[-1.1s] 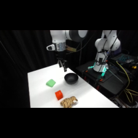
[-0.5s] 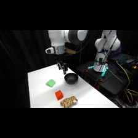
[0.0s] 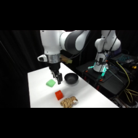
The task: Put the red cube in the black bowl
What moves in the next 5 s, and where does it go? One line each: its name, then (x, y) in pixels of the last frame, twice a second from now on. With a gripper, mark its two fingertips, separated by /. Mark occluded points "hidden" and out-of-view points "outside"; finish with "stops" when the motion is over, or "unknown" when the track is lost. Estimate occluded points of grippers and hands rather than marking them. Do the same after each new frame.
red cube: (59, 95) (59, 95) (59, 95) (59, 95) (59, 95) (58, 93) (58, 86) (62, 77) (68, 74) (71, 74) (70, 78)
gripper: (55, 77)/(59, 83) (54, 83)/(57, 90) (56, 86)/(60, 93) (58, 89)/(61, 96) (58, 93)/(61, 99) (57, 92)/(58, 97) (57, 84)/(58, 88) (61, 76)/(63, 79) (67, 73)/(69, 75) (69, 73)/(71, 76) (69, 73)/(71, 77)

